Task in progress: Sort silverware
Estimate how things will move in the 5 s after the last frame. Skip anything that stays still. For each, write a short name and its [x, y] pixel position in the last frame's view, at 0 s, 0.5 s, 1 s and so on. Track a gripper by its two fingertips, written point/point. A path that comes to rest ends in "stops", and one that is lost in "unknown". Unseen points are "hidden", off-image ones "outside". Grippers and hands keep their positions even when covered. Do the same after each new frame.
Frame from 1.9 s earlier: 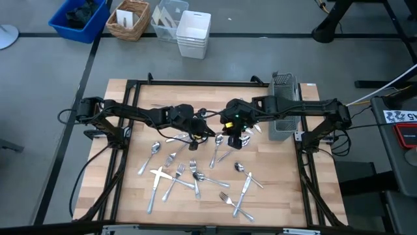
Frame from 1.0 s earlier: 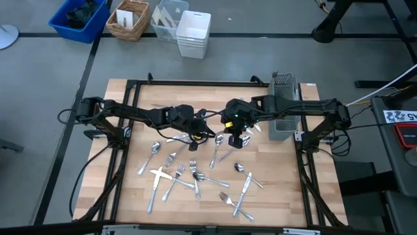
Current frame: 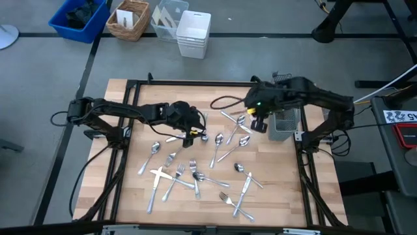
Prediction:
silver utensil: [244, 112] [267, 98] [282, 94] [283, 101] [280, 103] [279, 102] [279, 102] hidden hidden hidden hidden
robot's left gripper: [206, 130]/[205, 135] [205, 130]/[205, 136] [205, 130]/[205, 136] [205, 130]/[205, 136] [205, 131]/[205, 136] [205, 131]/[205, 136] [189, 132]/[189, 137] [172, 148]/[174, 152] [166, 154]/[168, 158] [173, 155]/[175, 159] [176, 148]/[178, 153]
robot's right gripper: [253, 109]/[253, 109] [276, 89]/[277, 89] [293, 99]/[293, 99] [292, 97]/[292, 97] [287, 106]/[287, 106] [285, 108]/[287, 106] [280, 113]/[283, 110] [277, 105]/[280, 102] stops

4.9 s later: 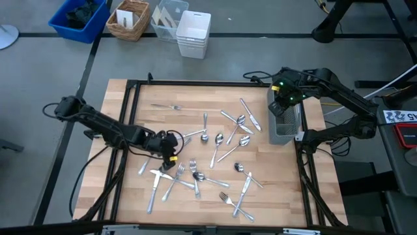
silver fork: [178, 152] [178, 152] [178, 152] [178, 154] [180, 154] [190, 149] [208, 133] [213, 120] [213, 123] [211, 128] [211, 130]
robot's left gripper: [176, 150]/[178, 155] [177, 147]/[178, 152] [175, 149]/[177, 154] [174, 150]/[176, 154] [176, 152]/[176, 153] [185, 149]/[185, 149] [208, 137]/[208, 137] [212, 123]/[212, 123] [214, 126]/[214, 127] [213, 128]/[213, 128] [213, 132]/[213, 132]
robot's right gripper: [277, 104]/[280, 102] [277, 104]/[280, 102] [277, 104]/[280, 102] [277, 104]/[280, 102] [277, 104]/[280, 102] [274, 102]/[276, 99] [265, 95]/[266, 91] [247, 101]/[247, 97] [231, 106]/[231, 102] [229, 117]/[228, 113] [233, 120]/[232, 116]

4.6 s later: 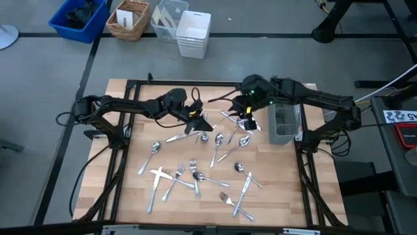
silver fork: [211, 129] [211, 130] [212, 130] [212, 131] [211, 131] [211, 131] [210, 130] [210, 129] [214, 123] [223, 112] [224, 112]
robot's left gripper: [213, 129]/[213, 129] [213, 132]/[213, 132] [213, 132]/[213, 132] [213, 131]/[213, 132] [213, 131]/[213, 132] [213, 132]/[213, 132] [213, 131]/[213, 132] [214, 129]/[213, 132] [214, 120]/[213, 123] [214, 114]/[214, 118] [211, 115]/[211, 119]
robot's right gripper: [230, 117]/[229, 113] [232, 120]/[231, 116] [226, 122]/[224, 118] [223, 125]/[222, 121] [221, 127]/[220, 124] [220, 126]/[219, 125] [220, 126]/[220, 125] [219, 124]/[219, 124] [223, 121]/[223, 121] [230, 113]/[230, 113] [232, 113]/[232, 113]

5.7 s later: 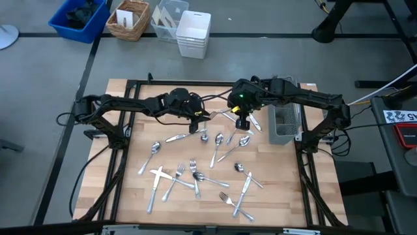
silver fork: [225, 112] [225, 112] [224, 112] [226, 108] [228, 99] [229, 101] [231, 118] [233, 138] [233, 143] stops
robot's left gripper: [210, 116]/[211, 119] [210, 114]/[211, 117] [210, 116]/[211, 116] [213, 107]/[213, 107] [213, 90]/[213, 90] [210, 85]/[210, 85] [219, 105]/[219, 105] [222, 120]/[222, 120] [223, 124]/[223, 124] stops
robot's right gripper: [232, 112]/[232, 112] [231, 112]/[231, 112] [231, 112]/[231, 112] [245, 120]/[246, 115] [261, 108]/[263, 103] [241, 98]/[243, 93] [232, 111]/[233, 106] [234, 127]/[233, 123] [232, 129]/[231, 126] stops

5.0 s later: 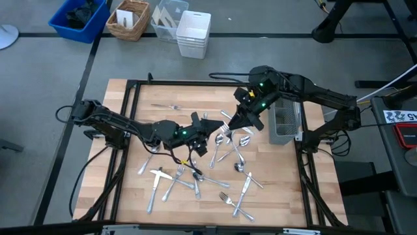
silver fork: [233, 144] [233, 149] [233, 149] [233, 146] [233, 143] [234, 140] [232, 138] [232, 132] [238, 118] [254, 95] [265, 87]
robot's left gripper: [224, 123]/[224, 123] [223, 128]/[223, 128] [223, 128]/[223, 128] [223, 126]/[223, 126] [224, 121]/[224, 121] [224, 120]/[224, 120] [224, 119]/[224, 120] [222, 114]/[223, 117] [211, 101]/[214, 107] [204, 110]/[206, 116] [203, 107]/[205, 113]
robot's right gripper: [230, 128]/[229, 126] [230, 130]/[229, 127] [228, 132]/[227, 129] [229, 135]/[227, 133] [228, 134]/[227, 132] [226, 132]/[226, 131] [225, 131]/[225, 130] [224, 127]/[224, 127] [230, 115]/[230, 115] [249, 82]/[249, 82] [263, 71]/[263, 71]

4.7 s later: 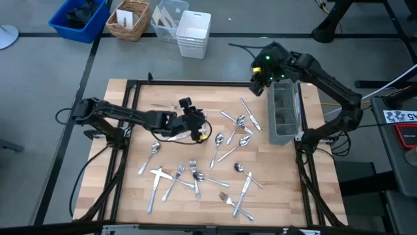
silver fork: [261, 87] [267, 88] [273, 89] [276, 89] stops
robot's left gripper: [203, 110]/[205, 115] [203, 107]/[205, 113] [203, 107]/[205, 113] [203, 107]/[205, 113] [203, 107]/[205, 113] [203, 107]/[205, 113] [203, 107]/[205, 113] [202, 108]/[204, 114] [183, 107]/[186, 111] [180, 104]/[183, 108] [178, 105]/[182, 108]
robot's right gripper: [253, 77]/[254, 76] [269, 69]/[269, 69] [272, 73]/[272, 73] [275, 77]/[276, 76] [275, 77]/[276, 77] [276, 79]/[279, 76] [282, 77]/[285, 75] [281, 76]/[284, 73] [269, 83]/[272, 81] [265, 88]/[267, 85] [263, 90]/[265, 87]

